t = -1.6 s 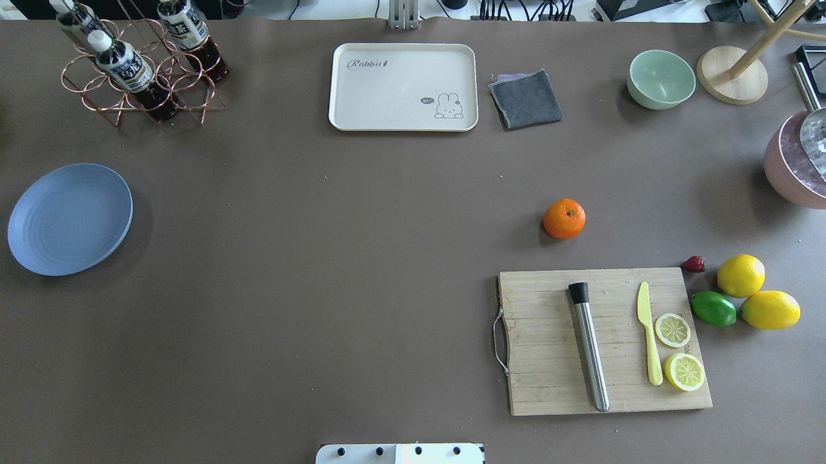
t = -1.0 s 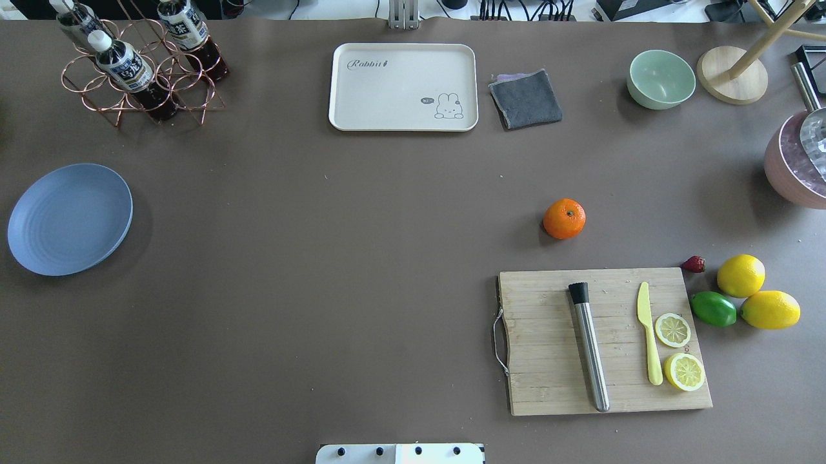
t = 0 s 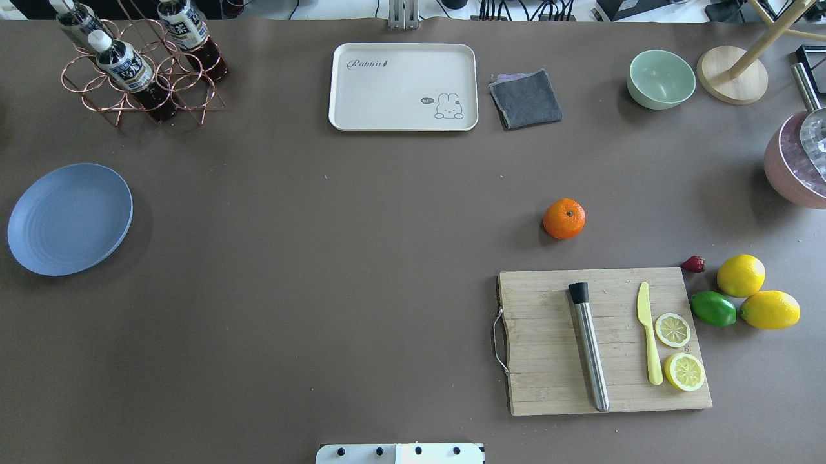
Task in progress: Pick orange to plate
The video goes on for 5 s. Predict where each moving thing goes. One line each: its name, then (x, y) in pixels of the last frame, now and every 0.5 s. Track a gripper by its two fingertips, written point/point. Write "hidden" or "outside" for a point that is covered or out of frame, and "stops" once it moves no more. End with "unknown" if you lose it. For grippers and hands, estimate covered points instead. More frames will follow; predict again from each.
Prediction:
robot's left gripper: outside outside outside outside outside outside outside outside outside/(7, 169) (9, 198)/(46, 204) (16, 214)/(49, 219)

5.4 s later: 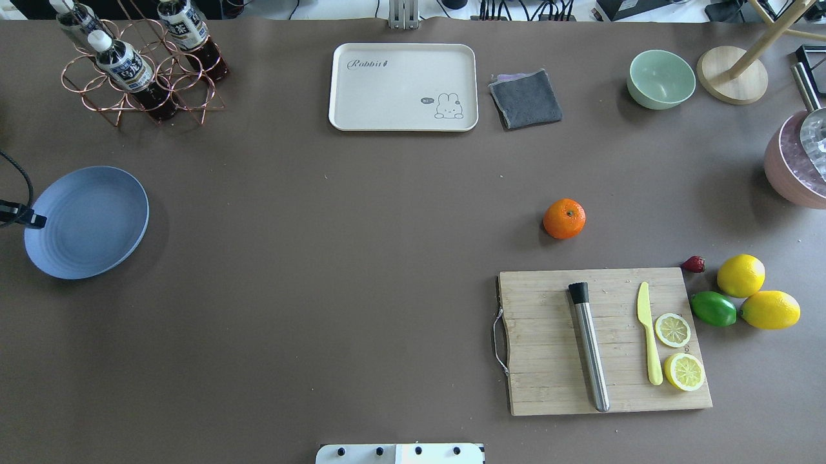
blue plate: (86, 222) (88, 205) (164, 186) (241, 185) (308, 208) (374, 230) (418, 245) stops
orange: (564, 219) (564, 219) (564, 219) (564, 219) (564, 219) (564, 219) (564, 219) (564, 219) (564, 219) (560, 219) (542, 212)
robot's left gripper: (36, 221)/(46, 222) (35, 205)/(37, 205) (84, 171)/(86, 171) (204, 194)/(206, 193) (310, 214)/(312, 213) (359, 256)/(361, 255) (335, 233)/(357, 223) (291, 192)/(333, 176) (259, 170)/(302, 161) (257, 169)/(300, 161) (245, 162)/(288, 154)
robot's right gripper: outside outside outside (740, 105)/(791, 116) (661, 114)/(710, 124) (625, 125)/(674, 134) (595, 141)/(644, 147) (558, 186)/(606, 187) (544, 209)/(590, 207) (539, 214)/(581, 213) (526, 207)/(563, 208)

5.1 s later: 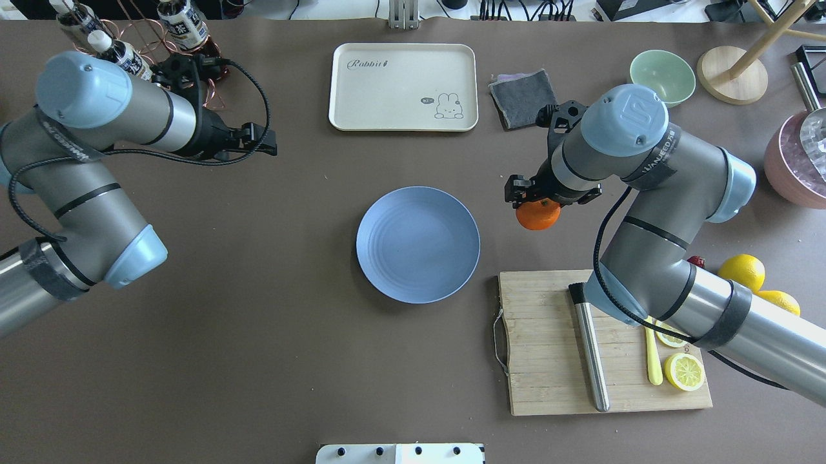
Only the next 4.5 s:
orange: (538, 210) (481, 227) (447, 242) (431, 244) (416, 246) stops
robot's left gripper: (230, 156)/(274, 150) (102, 117)/(146, 130) outside/(41, 121) outside/(11, 129) outside/(11, 133) outside outside outside outside outside
robot's right gripper: (517, 204)/(554, 205) (462, 217)/(500, 219) (421, 239)/(459, 240) (399, 240)/(436, 241) (393, 229)/(442, 232) (462, 188)/(518, 197) (698, 140)/(758, 140) outside outside outside

